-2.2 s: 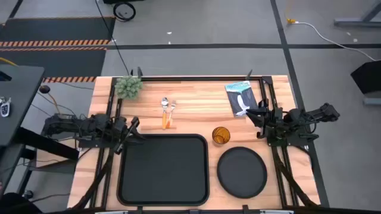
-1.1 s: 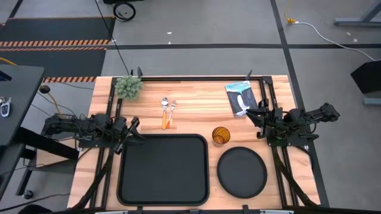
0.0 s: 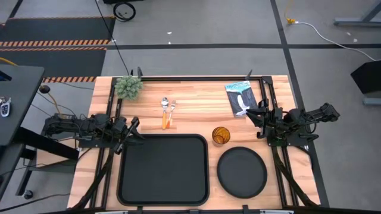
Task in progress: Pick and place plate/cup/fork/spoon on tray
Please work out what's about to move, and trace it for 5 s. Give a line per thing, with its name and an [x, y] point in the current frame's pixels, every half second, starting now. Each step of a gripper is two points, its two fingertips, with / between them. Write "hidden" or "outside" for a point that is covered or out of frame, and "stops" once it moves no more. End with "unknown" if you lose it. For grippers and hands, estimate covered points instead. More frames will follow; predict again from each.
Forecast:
robot's right gripper: [246, 112]/[247, 110] [246, 112]/[247, 110] [246, 112]/[247, 110] [246, 112]/[247, 110] [246, 112]/[247, 110] [246, 112]/[247, 110] [243, 115]/[243, 112] [229, 121]/[230, 119] [220, 130]/[222, 125] [222, 129]/[223, 124] [222, 132]/[222, 127]

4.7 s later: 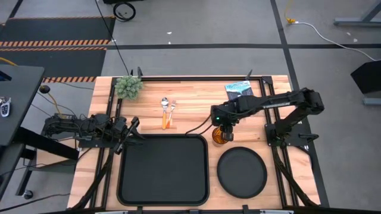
amber cup: [221, 136] [221, 136] [221, 137] [211, 134] [202, 139] [198, 142] stops
robot's right gripper: [222, 130]/[222, 125] [222, 133]/[222, 128] [222, 131]/[222, 130] [213, 126]/[213, 126] [202, 132]/[202, 132] [198, 135]/[198, 135] [198, 136]/[198, 134] [197, 134]/[197, 131] [203, 132]/[203, 128] [217, 142]/[217, 138] [217, 148]/[217, 144]

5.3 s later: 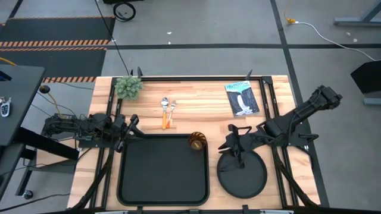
robot's left gripper: [146, 135]/[143, 139] [147, 134]/[145, 138] [149, 121]/[149, 125] [151, 124]/[152, 128] stops
robot's right gripper: [219, 153]/[219, 150] [218, 153]/[218, 150] [214, 150]/[214, 146] [211, 157]/[211, 153] [226, 155]/[227, 152] [232, 151]/[234, 144] [240, 150]/[242, 145] [243, 151]/[244, 147] [238, 149]/[239, 146] [250, 150]/[251, 147] [256, 156]/[257, 153]

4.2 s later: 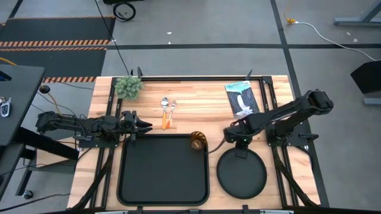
round black plate: [241, 173] [241, 173] [241, 173] [239, 174] [235, 178] [223, 179] [200, 181] [180, 180] [176, 177] stops
robot's right gripper: [239, 149]/[240, 146] [255, 153]/[256, 150] [255, 157]/[257, 153] [253, 156]/[255, 154] [255, 159]/[255, 158] [240, 165]/[240, 165] [221, 173]/[221, 173] [201, 172]/[201, 172] [199, 172]/[199, 172] [198, 175]/[200, 175] [202, 179]/[204, 178]

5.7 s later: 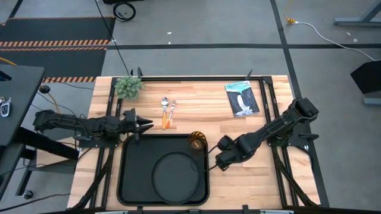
robot's left gripper: [153, 121]/[154, 125] [155, 122]/[156, 125] [160, 118]/[162, 121] [164, 114]/[167, 116] [171, 109]/[173, 112] [172, 111]/[174, 113] [172, 115]/[174, 116] [177, 113]/[180, 114] [181, 108]/[184, 110] [173, 110]/[176, 111] [171, 109]/[176, 112]
robot's right gripper: [229, 157]/[229, 157] [230, 133]/[230, 133] [223, 110]/[223, 110] [213, 90]/[213, 90] [210, 78]/[211, 78] [206, 85]/[206, 84] [214, 101]/[214, 101] [221, 96]/[221, 95] [233, 96]/[233, 96] [237, 96]/[237, 96] [232, 98]/[232, 98]

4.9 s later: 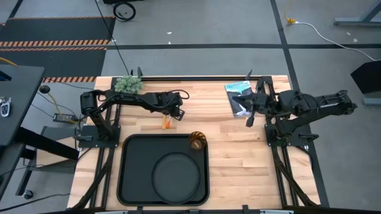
orange-handled fork: [171, 114] [171, 114] [170, 114] [170, 114] [171, 114] [171, 113] [165, 126] [158, 142] [149, 158] [142, 170] [142, 174]
robot's left gripper: [171, 109]/[175, 111] [170, 111]/[175, 114] [170, 111]/[174, 113] [171, 112]/[172, 113] [171, 112]/[172, 112] [174, 110]/[174, 111] [167, 120]/[167, 121] [161, 139]/[162, 139] [151, 153]/[151, 153] [143, 165]/[144, 165] [147, 171]/[148, 171]

